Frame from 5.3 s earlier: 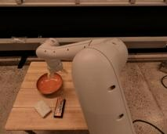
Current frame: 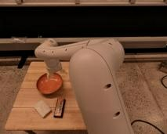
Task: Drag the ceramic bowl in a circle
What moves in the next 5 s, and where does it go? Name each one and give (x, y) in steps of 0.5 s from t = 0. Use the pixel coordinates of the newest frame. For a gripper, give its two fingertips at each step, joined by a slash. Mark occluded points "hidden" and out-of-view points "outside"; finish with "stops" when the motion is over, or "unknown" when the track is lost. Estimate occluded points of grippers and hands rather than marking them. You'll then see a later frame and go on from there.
orange ceramic bowl: (50, 84) (50, 84) (50, 84) (50, 83) (50, 83) (50, 82) (50, 82) (50, 82) stops
robot's right gripper: (48, 79)/(63, 72) (48, 80)/(64, 73) (51, 83)/(67, 76) (52, 86)/(67, 80) (52, 89)/(67, 83) (56, 89)/(65, 85) (60, 86)/(61, 86) (60, 84)/(61, 83) (63, 79)/(64, 79) (59, 76)/(68, 73) (54, 77)/(67, 73)

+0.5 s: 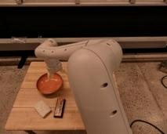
orange ceramic bowl: (50, 84) (50, 84) (50, 83) (50, 83) (50, 82) (50, 82) (50, 82) stops
robot's right gripper: (48, 80)/(64, 73) (51, 83)/(67, 76) (52, 86)/(67, 80) (52, 89)/(67, 83) (56, 89)/(65, 85) (60, 86)/(61, 86) (60, 84)/(61, 83) (63, 79)/(64, 79) (59, 76)/(68, 73) (54, 77)/(67, 73) (53, 78)/(65, 74)

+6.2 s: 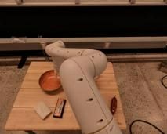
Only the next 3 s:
orange ceramic bowl: (51, 81) (51, 81) (50, 81) (41, 84) (38, 89) (45, 92) (52, 90)
white rectangular sponge: (43, 111) (43, 111) (43, 111) (43, 111) (43, 111) (45, 114) (47, 114)
robot's right gripper: (54, 79)/(66, 75) (60, 79)/(64, 78) (60, 78)/(61, 77) (51, 79)/(52, 78) (47, 82)/(48, 81) (53, 84)/(53, 83) (62, 81)/(63, 80)

